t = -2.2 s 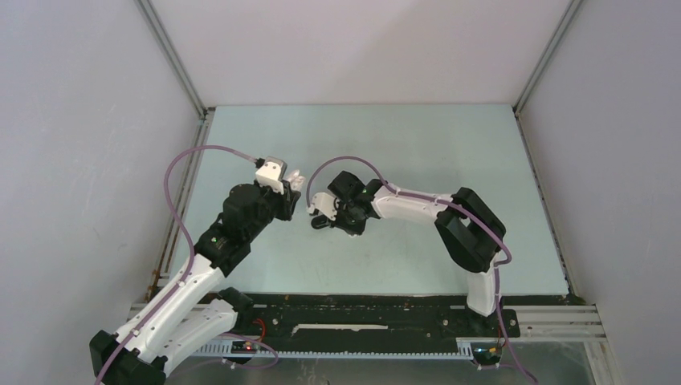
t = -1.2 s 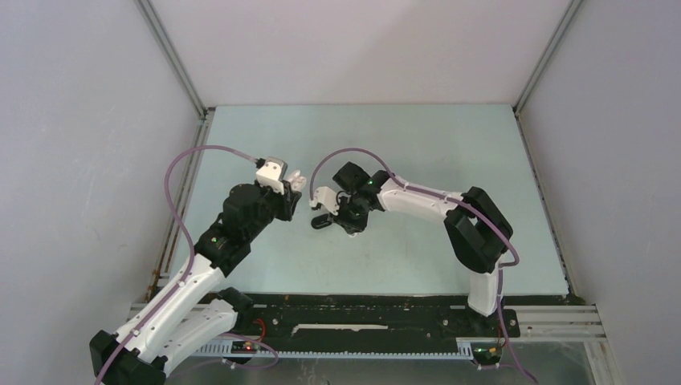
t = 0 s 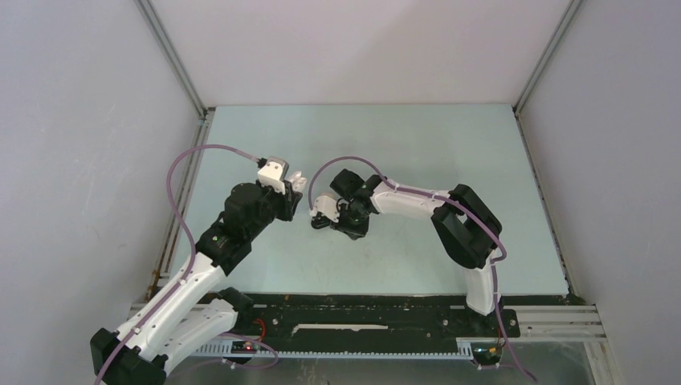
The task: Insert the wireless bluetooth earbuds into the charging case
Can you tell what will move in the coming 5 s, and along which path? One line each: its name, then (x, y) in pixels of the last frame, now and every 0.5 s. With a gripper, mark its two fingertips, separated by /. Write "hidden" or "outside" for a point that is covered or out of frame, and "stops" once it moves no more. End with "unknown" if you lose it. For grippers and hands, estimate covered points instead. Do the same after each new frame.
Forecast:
robot's right gripper: (353, 238)/(353, 235) (352, 238)/(352, 234) (349, 234)/(349, 230) (349, 233)/(349, 229) (350, 235)/(350, 228) (351, 236)/(352, 227) (356, 222)/(358, 214) (352, 204)/(352, 204) (352, 206)/(355, 194) (359, 243)/(357, 239) (352, 237)/(350, 232)

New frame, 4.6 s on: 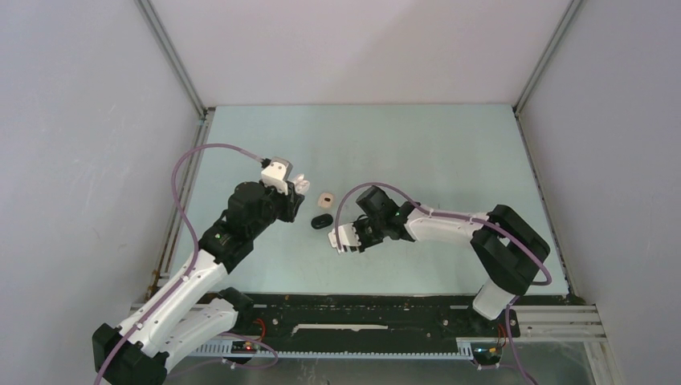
white charging case: (301, 184) (301, 185) (301, 185) (315, 191) (339, 202) (354, 229) (355, 232) stops
white earbud: hidden hidden hidden hidden (362, 220) (369, 224) (370, 233) (367, 234) (364, 235) stops
robot's left gripper: (297, 194)/(302, 195) (297, 194)/(302, 196) (297, 194)/(302, 196) (298, 195)/(304, 197) (334, 209)/(337, 213) (349, 235)/(350, 241) (350, 237)/(351, 243) stops
robot's right gripper: (357, 241)/(355, 236) (352, 235)/(350, 231) (345, 226)/(344, 223) (347, 224)/(347, 223) (363, 219)/(363, 218) (370, 221)/(370, 220) (370, 231)/(370, 231) (366, 231)/(366, 231) (364, 235)/(364, 234) (361, 238)/(361, 236) (369, 245)/(366, 234)

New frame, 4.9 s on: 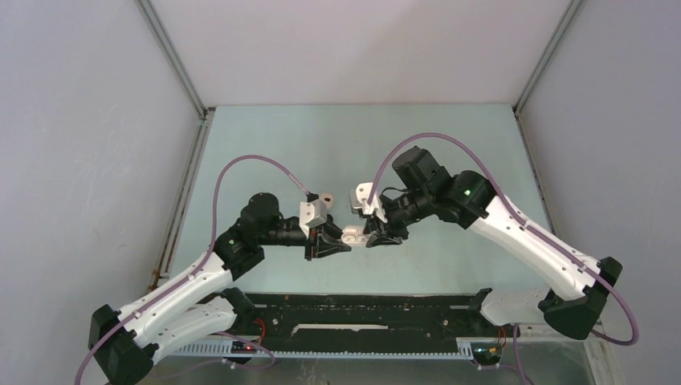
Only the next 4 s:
white charging case: (355, 236) (357, 236) (358, 233) (362, 227) (372, 226) (378, 228) stops
robot's left gripper: (351, 241)/(352, 247) (352, 242)/(352, 248) (352, 238)/(353, 243) (359, 231)/(362, 234) (369, 233)/(373, 233) (373, 236)/(383, 234) (353, 225)/(366, 226) (272, 178)/(304, 178) (246, 199)/(278, 196)
robot's right gripper: (366, 244)/(364, 234) (379, 243)/(374, 217) (368, 256)/(361, 231) (404, 201)/(418, 180) (406, 201)/(420, 182) (406, 203)/(419, 184) (407, 199)/(424, 181) (411, 184)/(434, 172) (411, 184)/(434, 172)

